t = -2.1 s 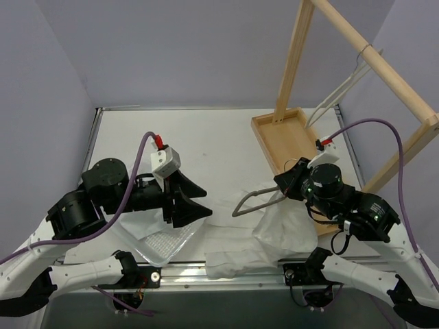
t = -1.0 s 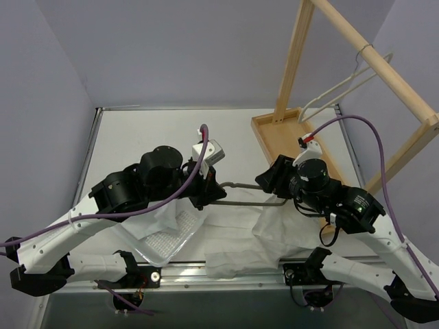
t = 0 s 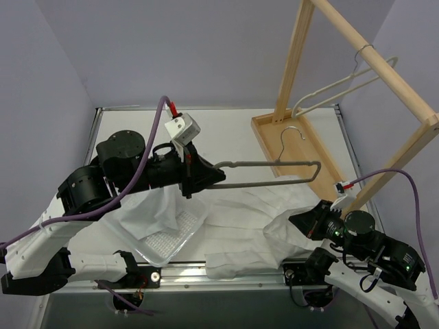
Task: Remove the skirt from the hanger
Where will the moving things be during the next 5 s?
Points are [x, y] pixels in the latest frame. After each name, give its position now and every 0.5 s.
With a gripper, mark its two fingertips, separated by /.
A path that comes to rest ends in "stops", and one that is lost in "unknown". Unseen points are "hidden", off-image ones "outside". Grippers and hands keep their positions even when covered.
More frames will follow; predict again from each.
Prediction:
grey hanger: [266, 170] [319, 147] [360, 124] [352, 133] [364, 128] [354, 115] [351, 108] [365, 117] [382, 129] [380, 137] [390, 142]
cream hanger: [344, 86] [345, 86] [345, 86] [345, 85] [345, 84] [342, 81] [338, 76] [333, 73] [331, 73] [332, 73] [339, 75]
robot's left gripper: [225, 175]/[226, 176] [283, 153]/[284, 154] [323, 134]/[324, 135] [325, 146]/[326, 147] [335, 162]/[336, 162] [328, 139]/[329, 139] [334, 142]/[335, 143] [357, 156]/[358, 157] [364, 163]/[365, 163] [361, 175]/[362, 176] [343, 179]/[370, 205]
robot's right gripper: [290, 217]/[290, 217] [294, 219]/[294, 219] [295, 218]/[295, 218] [298, 217]/[298, 217] [299, 218]/[299, 218] [302, 218]/[302, 218] [307, 220]/[307, 220] [307, 221]/[307, 221] [310, 221]/[310, 221] [309, 222]/[309, 222] [312, 224]/[315, 225]

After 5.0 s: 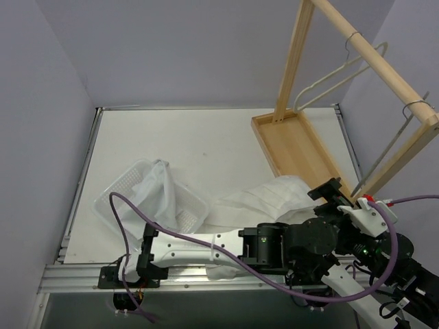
white skirt: [259, 227] [259, 227] [259, 227] [260, 227] [261, 227] [240, 214] [200, 186] [169, 163] [145, 158] [135, 169] [159, 180]
robot's left gripper: [339, 178]/[367, 207] [239, 148]/[269, 174] [234, 200]/[254, 216] [250, 214]/[269, 227] [261, 225]/[269, 230] [248, 204]/[248, 204] [175, 135]/[175, 135] [134, 110]/[134, 110] [102, 112]/[102, 112] [80, 113]/[80, 113] [143, 139]/[143, 139]
robot's right gripper: [312, 224]/[316, 226] [315, 224]/[324, 226] [306, 219]/[316, 223] [314, 222]/[323, 226] [313, 224]/[322, 228] [314, 224]/[323, 229] [308, 221]/[318, 225] [303, 217]/[314, 221] [294, 216]/[306, 220] [291, 216]/[302, 219] [294, 218]/[305, 221]

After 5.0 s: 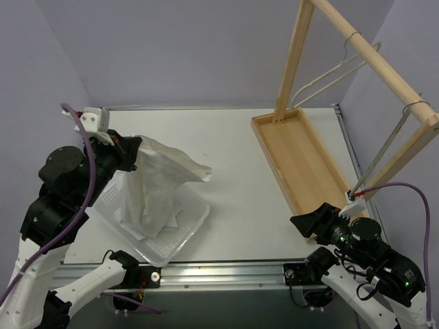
white skirt: [158, 180] [169, 191] [169, 196] [171, 199] [169, 199] [169, 199] [168, 200] [164, 205] [159, 209] [160, 216] [165, 216]
robot's left gripper: [140, 137]/[140, 137] [132, 167]/[132, 167] [141, 184]/[141, 184] [151, 214]/[151, 214] [129, 224]/[149, 206] [133, 181]/[157, 170] [159, 178]/[183, 177] [154, 191]/[154, 191] [149, 207]/[150, 207] [159, 218]/[160, 217] [148, 213]/[170, 201]
robot's right gripper: [293, 218]/[304, 221] [295, 222]/[306, 224] [293, 221]/[304, 224] [290, 219]/[301, 221] [283, 214]/[295, 216] [282, 213]/[294, 215] [284, 215]/[295, 217] [286, 217]/[297, 219] [285, 218]/[296, 220] [284, 218]/[296, 220] [278, 215]/[292, 217]

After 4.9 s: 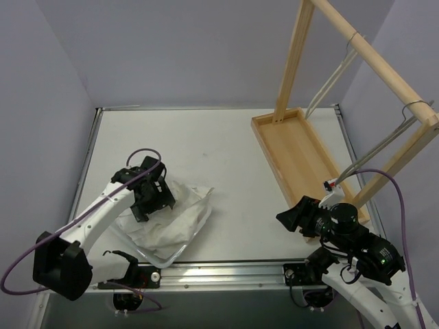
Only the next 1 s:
robot's left gripper: [148, 219]/[170, 208] [141, 206]/[166, 194] [192, 208]/[216, 210]

